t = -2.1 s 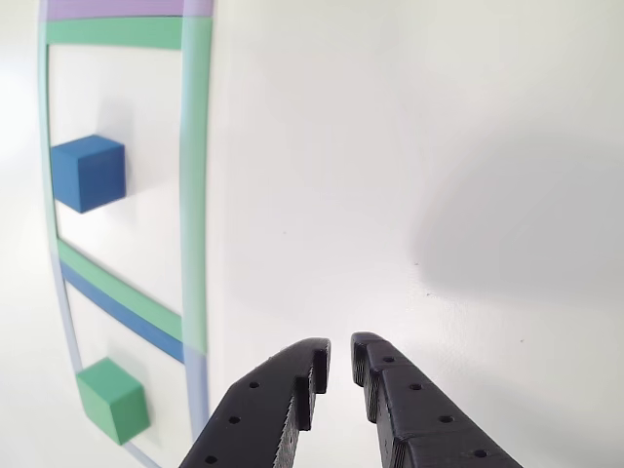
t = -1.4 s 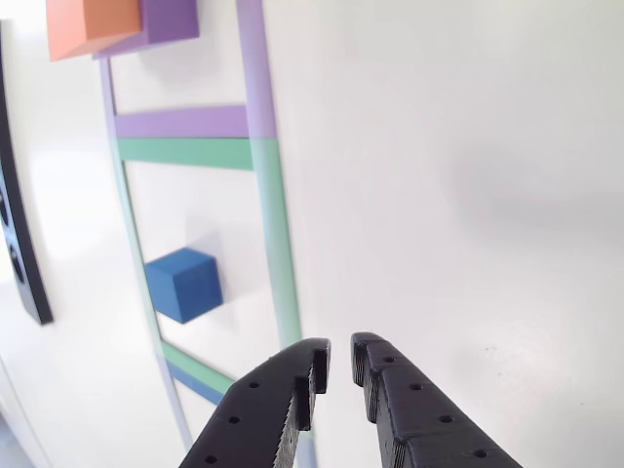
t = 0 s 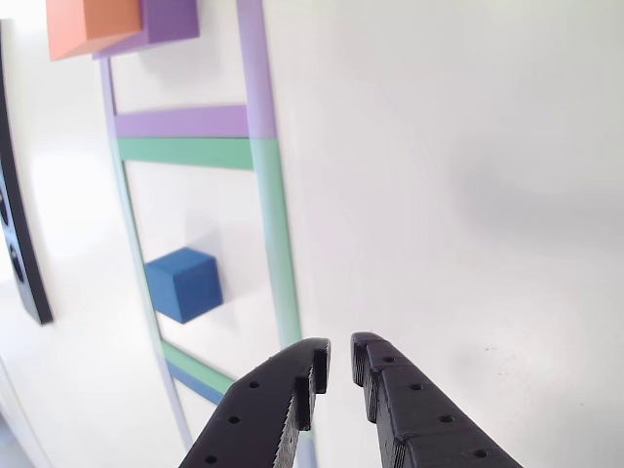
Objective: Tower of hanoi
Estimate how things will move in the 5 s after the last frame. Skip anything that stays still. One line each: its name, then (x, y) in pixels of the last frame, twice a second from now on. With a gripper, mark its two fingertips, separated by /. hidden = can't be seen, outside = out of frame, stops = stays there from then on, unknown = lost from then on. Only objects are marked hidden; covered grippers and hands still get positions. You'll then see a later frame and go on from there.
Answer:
small blue cube: (183, 285) (226, 317) hidden hidden hidden (262, 199) (242, 226) (214, 231) (199, 246) (194, 253) (216, 310)
orange block: (93, 18) (156, 34) (343, 152) (414, 157) (449, 127) (470, 127) (469, 158) (457, 158) (485, 164) (541, 161) (591, 217)
black two-finger gripper: (326, 342)/(356, 337) (326, 342)/(356, 337) (326, 342)/(356, 337) (322, 342)/(356, 337) (318, 341)/(356, 337) (287, 340)/(356, 337) (214, 337)/(356, 337) (150, 340)/(356, 337) (127, 342)/(356, 337) (122, 342)/(356, 337) (92, 346)/(356, 337)

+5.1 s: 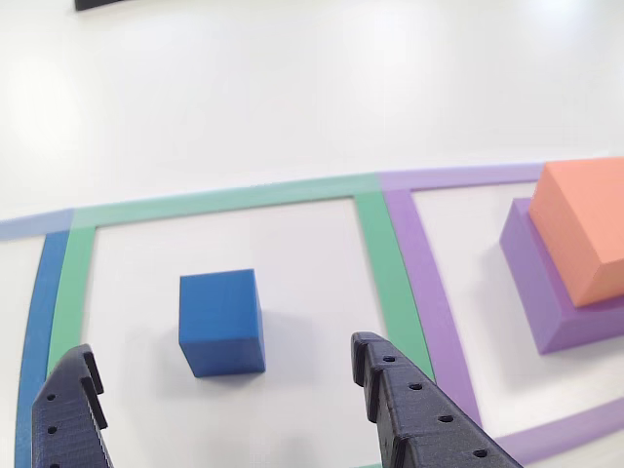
small blue cube: (221, 323) (247, 334) (273, 346) (298, 358) (303, 358) stops
orange block: (601, 230) hidden hidden hidden hidden (593, 263) (542, 215) (563, 212) hidden hidden hidden
black two-finger gripper: (86, 347)/(356, 337) (134, 344)/(356, 337) (183, 340)/(356, 337) (231, 336)/(356, 337) (243, 337)/(358, 337) (250, 337)/(359, 336) stops

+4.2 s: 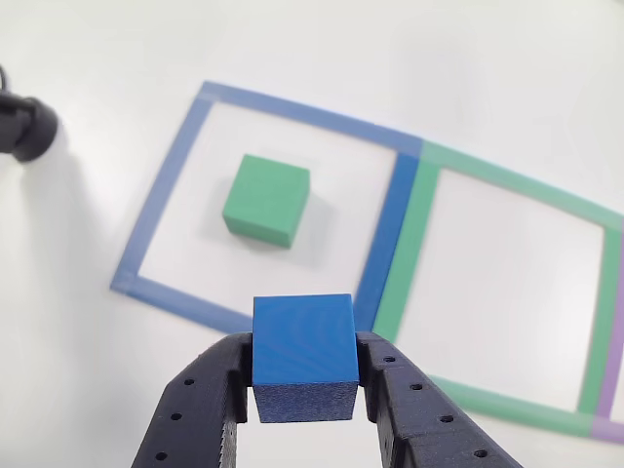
small blue cube: (305, 358) (305, 358) (305, 358) (305, 358) (304, 372) (304, 425) (274, 408) (225, 330) (161, 309) (63, 404) (3, 465)
orange block: hidden hidden hidden hidden hidden hidden hidden hidden (515, 214) (384, 264) (279, 301)
black two-finger gripper: (250, 337)/(359, 336) (250, 337)/(359, 336) (250, 337)/(359, 336) (250, 337)/(359, 336) (195, 338)/(357, 337) (151, 339)/(356, 337) (182, 341)/(356, 337) (260, 341)/(356, 337) (307, 341)/(356, 337) (297, 340)/(356, 337) (229, 343)/(356, 337)

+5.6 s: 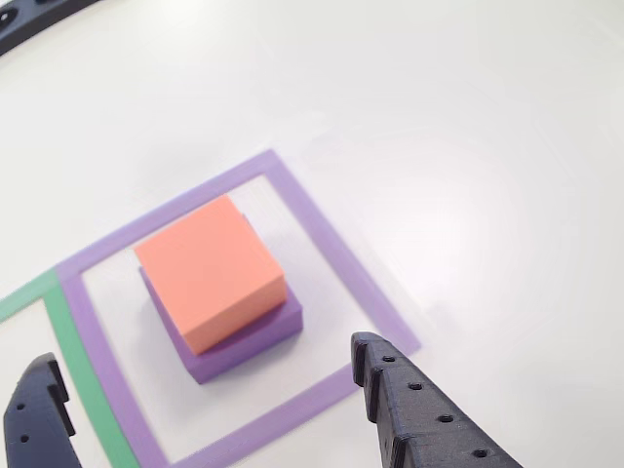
orange block: (211, 273) (176, 281) (152, 332) (167, 369) (204, 377) (228, 373) (249, 366) (260, 356) (265, 343) stops
black two-finger gripper: (51, 356)/(356, 337) (14, 371)/(356, 337) (0, 378)/(356, 337) (0, 378)/(356, 337) (0, 378)/(356, 337) (55, 364)/(356, 337) (124, 346)/(356, 337) (158, 339)/(357, 337) (169, 338)/(359, 336) stops

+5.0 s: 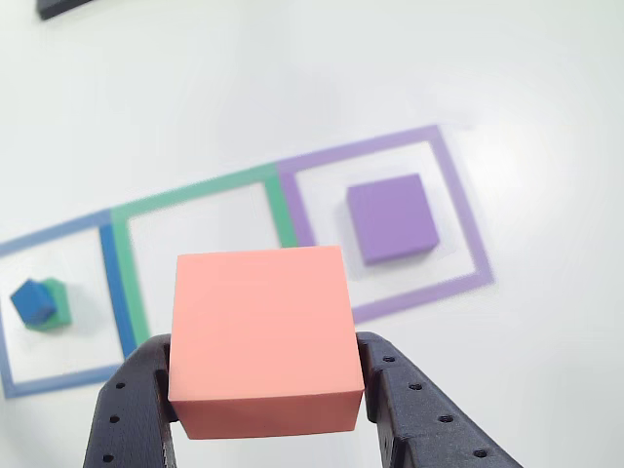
small blue cube: (33, 301) hidden hidden hidden hidden hidden hidden hidden hidden (62, 221) (211, 157)
orange block: (265, 343) (265, 343) (265, 343) (265, 343) (265, 343) (264, 343) (257, 345) (251, 346) (237, 409) (305, 246) (401, 202)
black two-finger gripper: (169, 338)/(359, 336) (169, 338)/(359, 336) (169, 338)/(359, 336) (169, 338)/(359, 336) (169, 338)/(359, 336) (163, 339)/(359, 336) (136, 342)/(357, 337) (108, 344)/(356, 337) (183, 337)/(356, 337) (307, 341)/(356, 337) (307, 341)/(356, 337)

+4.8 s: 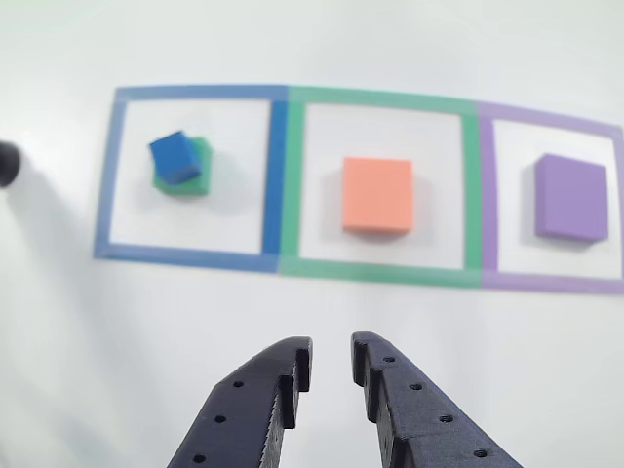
small blue cube: (175, 158) (264, 156) (222, 221) (201, 302) (200, 340) (225, 354) (259, 386) (293, 385) (294, 382) (294, 380) (300, 376)
orange block: (377, 195) (437, 212) (453, 303) (494, 402) (542, 450) (590, 461) (614, 465) hidden hidden hidden hidden
black two-finger gripper: (307, 341)/(356, 337) (307, 341)/(356, 337) (126, 351)/(356, 337) (26, 363)/(356, 337) (8, 369)/(356, 337) (8, 369)/(356, 337) (8, 369)/(356, 337) (17, 366)/(356, 337) (90, 351)/(356, 337) (165, 338)/(356, 337) (218, 337)/(357, 337)

